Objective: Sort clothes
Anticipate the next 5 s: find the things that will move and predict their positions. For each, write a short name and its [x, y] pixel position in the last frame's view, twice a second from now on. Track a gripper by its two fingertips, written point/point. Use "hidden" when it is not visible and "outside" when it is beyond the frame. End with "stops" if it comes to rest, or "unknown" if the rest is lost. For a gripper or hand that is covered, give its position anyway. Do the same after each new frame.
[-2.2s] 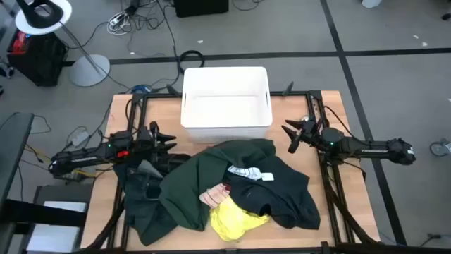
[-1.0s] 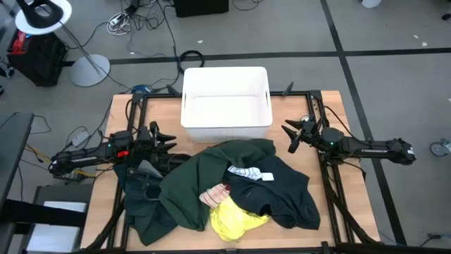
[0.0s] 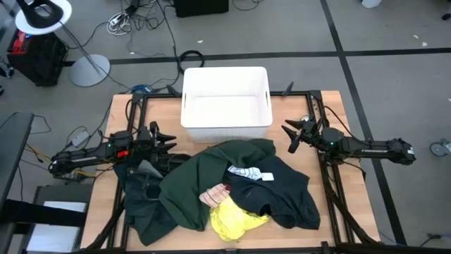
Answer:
robot's right gripper: [282, 125]/[285, 121] [282, 125]/[285, 121] [282, 125]/[285, 120] [282, 125]/[285, 120] [279, 132]/[281, 127] [282, 125]/[286, 120] [286, 126]/[288, 123] [277, 152]/[277, 151] [264, 165]/[265, 160] [254, 175]/[256, 165] [242, 172]/[243, 168]

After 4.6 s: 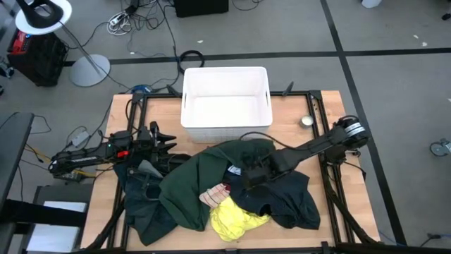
white striped sock: [250, 174] [248, 171] [247, 169] [247, 170] [247, 171] [247, 171] [224, 161] [215, 116] [225, 81] [231, 106] [232, 114]
robot's right gripper: [251, 176]/[252, 166] [242, 169]/[242, 169] [247, 162]/[247, 161] [249, 170]/[250, 164] [244, 175]/[244, 167] [246, 171]/[246, 168] [230, 163]/[230, 162] [220, 115]/[220, 114] [232, 80]/[234, 77] [234, 85]/[238, 79] [227, 128]/[230, 120]

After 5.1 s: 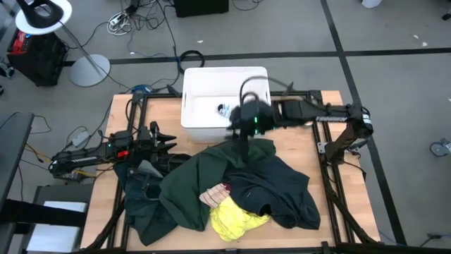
pink striped sock: [215, 195] [215, 195] [215, 195] [214, 183] [214, 152] [226, 112] [233, 108] [234, 119] stops
robot's left gripper: [176, 138]/[177, 144] [176, 138]/[177, 144] [176, 138]/[177, 144] [176, 138]/[177, 144] [176, 138]/[177, 144] [176, 138]/[177, 144] [176, 138]/[177, 144] [176, 138]/[177, 144] [176, 138]/[177, 144] [176, 137]/[176, 142] [171, 132]/[171, 137]
robot's right gripper: [225, 138]/[227, 130] [221, 178]/[223, 169] [220, 195]/[218, 187] [217, 188]/[217, 187] [220, 152]/[220, 152] [230, 97]/[230, 97] [240, 90]/[243, 83] [258, 107]/[262, 98] [265, 130]/[271, 124] [263, 152]/[270, 147] [262, 152]/[269, 147]

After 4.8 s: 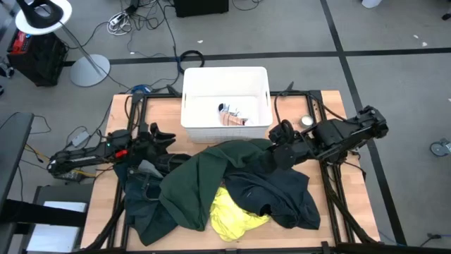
dark green garment: [207, 177] [207, 177] [207, 177] [207, 177] [207, 177] [207, 177] [207, 177] [208, 177] [208, 173] [209, 159] [214, 136]
robot's left gripper: [176, 136]/[176, 140] [168, 128]/[167, 134] [193, 145]/[193, 152] [216, 157]/[218, 163] [220, 149]/[222, 155] [215, 145]/[215, 152] [212, 147]/[211, 153] [216, 152]/[216, 152] [229, 137]/[229, 137] [222, 112]/[222, 112] [208, 74]/[208, 74]
robot's right gripper: [262, 154]/[269, 149] [266, 153]/[273, 147] [280, 178]/[286, 170] [300, 188]/[303, 181] [304, 186]/[307, 179] [303, 187]/[306, 181] [295, 183]/[299, 178] [290, 182]/[293, 176] [289, 182]/[292, 175] [286, 183]/[289, 177] [279, 189]/[283, 183]

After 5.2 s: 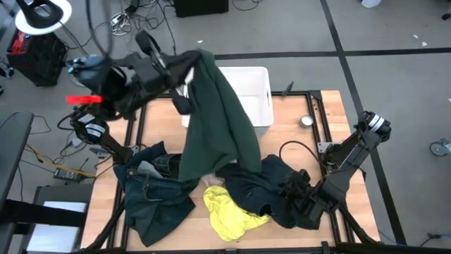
dark green garment: [217, 124] [197, 79] [184, 71] [213, 82] [222, 99] [223, 110] stops
robot's left gripper: [200, 51]/[200, 51] outside outside [212, 0]/[212, 0] [211, 77]/[211, 77] [222, 97]/[222, 98] [216, 94]/[220, 98] [209, 94]/[212, 99] [199, 121]/[201, 128] [196, 155]/[197, 161] [180, 152]/[181, 159]
robot's right gripper: [274, 191]/[279, 185] [267, 186]/[272, 181] [264, 181]/[269, 176] [263, 181]/[268, 176] [262, 182]/[267, 177] [260, 184]/[265, 179] [259, 186]/[263, 182] [259, 187]/[263, 182] [257, 182]/[260, 176] [255, 183]/[257, 177] [251, 180]/[253, 175]

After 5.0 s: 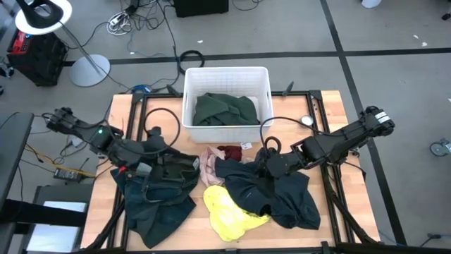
dark navy shorts: [273, 192] [272, 192] [272, 192] [272, 193] [268, 183] [264, 174] [259, 142] [253, 96] [263, 63] [266, 60] [235, 68]
robot's left gripper: [180, 152]/[181, 159] [176, 152]/[176, 159] [178, 157]/[178, 163] [179, 156]/[179, 163] [178, 152]/[179, 158] [180, 153]/[180, 159] [180, 157]/[180, 163] [178, 158]/[177, 164] [169, 152]/[167, 158] stops
robot's right gripper: [251, 180]/[253, 175] [245, 174]/[246, 171] [254, 175]/[256, 168] [258, 186]/[261, 177] [262, 179]/[262, 178] [263, 158]/[263, 158] [245, 137]/[245, 137] [239, 63]/[239, 63] outside outside outside

